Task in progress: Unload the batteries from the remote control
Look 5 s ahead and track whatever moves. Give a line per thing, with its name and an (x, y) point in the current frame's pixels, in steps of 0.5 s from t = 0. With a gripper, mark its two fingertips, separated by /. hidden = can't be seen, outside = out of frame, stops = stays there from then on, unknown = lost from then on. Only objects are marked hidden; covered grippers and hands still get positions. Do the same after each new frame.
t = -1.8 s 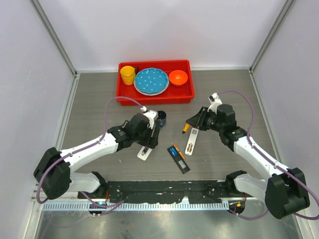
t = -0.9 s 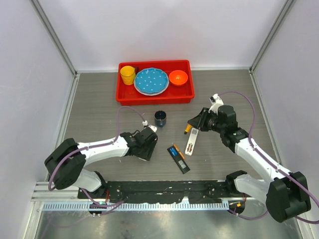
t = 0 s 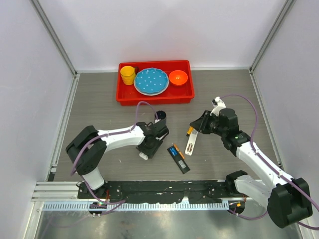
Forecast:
wide white remote control: (148, 148) (151, 148) (166, 142) (179, 135) (176, 136) (173, 137) (171, 138) (173, 137) stops
robot's left gripper: (144, 153)/(150, 157) (146, 151)/(152, 156) (163, 143)/(169, 148) (170, 138)/(176, 143) (164, 140)/(170, 145) (158, 141)/(166, 150) (156, 142)/(166, 148) (165, 141)/(174, 146) (162, 138)/(172, 143) (160, 138)/(170, 144) (162, 139)/(169, 143)

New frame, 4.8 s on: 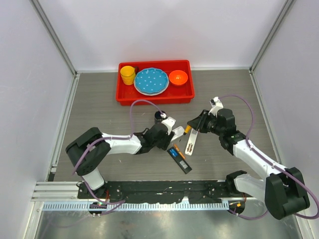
wide white remote control: (174, 135) (172, 138) (171, 142) stops
orange-handled screwdriver: (187, 130) (181, 128) (176, 127) (174, 128) (174, 129) (174, 131) (174, 130) (173, 131) (173, 132) (173, 133) hidden
robot's left gripper: (162, 138)/(169, 143) (160, 143)/(167, 147) (158, 146)/(165, 150) (157, 148)/(166, 153) (159, 148)/(165, 153) stops
robot's right gripper: (188, 123)/(191, 123) (186, 123)/(188, 123) (176, 121)/(178, 121) (174, 120)/(177, 120) (174, 124)/(177, 123) (174, 124)/(176, 123) (174, 121)/(176, 120) (172, 125)/(174, 124) (173, 126)/(175, 125) (171, 126)/(174, 125) (169, 127)/(172, 126)

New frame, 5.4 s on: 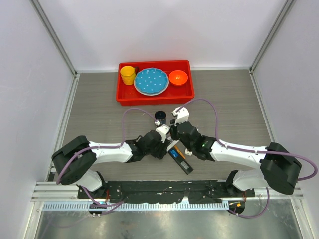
robot's right gripper: (169, 128)/(172, 127) (172, 128)/(175, 127) (175, 130)/(178, 129) (176, 129)/(179, 128) (175, 127)/(177, 126) (171, 128)/(174, 127) (170, 127)/(173, 127) (172, 130)/(175, 129) (175, 135)/(178, 134) (177, 136)/(180, 135) (179, 132)/(182, 131)

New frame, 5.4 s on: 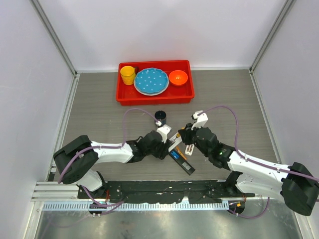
wide white remote control: (172, 142) (172, 142) (172, 142) (172, 142) (172, 142) (173, 142) (172, 142) (165, 141) (161, 140) hidden (161, 140)
orange-handled screwdriver: (178, 134) (178, 134) (177, 134) (176, 132) (174, 131) (173, 130) (175, 127) (177, 126) (177, 127) (177, 127) (173, 130)
robot's left gripper: (162, 148)/(168, 153) (162, 148)/(168, 153) (162, 148)/(168, 153) (162, 148)/(168, 153) (162, 148)/(168, 152) (162, 148)/(168, 152) (161, 148)/(168, 152) (152, 148)/(160, 151) (152, 149)/(161, 151) (160, 150)/(171, 153) (154, 146)/(162, 146)
robot's right gripper: (180, 131)/(182, 130) (177, 130)/(180, 130) (177, 131)/(180, 130) (175, 129)/(177, 128) (169, 130)/(172, 129) (168, 129)/(171, 128) (175, 122)/(177, 122) (180, 122)/(183, 122) (180, 123)/(182, 122) (179, 123)/(182, 123) (175, 126)/(177, 125)

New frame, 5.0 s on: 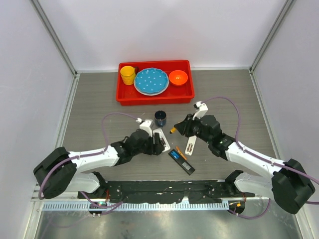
orange-handled screwdriver: (173, 129) (171, 132) (170, 132) (169, 132) (167, 132) (166, 133) (165, 133) (168, 132) (174, 129) (190, 137) (193, 150)
small black battery: (162, 142) (162, 142) (162, 142) (162, 142) (162, 142) (162, 146) (162, 155) (155, 155) stops
robot's left gripper: (155, 146)/(164, 147) (153, 149)/(155, 148) (157, 147)/(157, 147) (156, 147)/(157, 146) (157, 145)/(157, 145) (157, 145)/(158, 145) (157, 145)/(158, 145) (153, 142)/(158, 140) (147, 140)/(155, 139) (162, 152)/(170, 153) (170, 154)/(178, 155)
robot's right gripper: (175, 126)/(178, 125) (173, 128)/(175, 128) (172, 129)/(174, 128) (169, 129)/(171, 128) (167, 129)/(170, 128) (166, 129)/(168, 129) (167, 129)/(169, 129) (168, 127)/(171, 127) (176, 124)/(179, 124) (191, 133)/(194, 132) (194, 146)/(197, 146)

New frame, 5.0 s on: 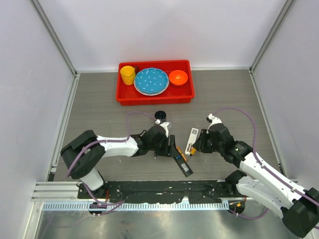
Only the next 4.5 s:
orange-handled screwdriver: (193, 150) (193, 151) (192, 151) (192, 146) (193, 141) (195, 140) (197, 140) (198, 139) (197, 139) (192, 137)
orange battery: (179, 150) (187, 148) (188, 148) (189, 148) (189, 148) hidden hidden hidden hidden (193, 148)
orange battery: (184, 157) (187, 156) (187, 156) hidden hidden hidden (190, 156) hidden hidden (191, 156)
robot's left gripper: (170, 154)/(178, 155) (178, 151)/(186, 152) (176, 150)/(185, 151) (172, 163)/(185, 167) (174, 163)/(188, 167) (175, 150)/(187, 152) (182, 150)/(194, 153) (179, 162)/(192, 169) (178, 163)/(184, 167) (162, 159)/(171, 165)
robot's right gripper: (194, 146)/(197, 146) (193, 147)/(196, 148) (193, 147)/(196, 147) (192, 140)/(195, 140) (194, 136)/(197, 137) (195, 136)/(198, 136) (199, 135)/(202, 136) (199, 135)/(202, 135) (198, 135)/(202, 135) (194, 132)/(197, 132)

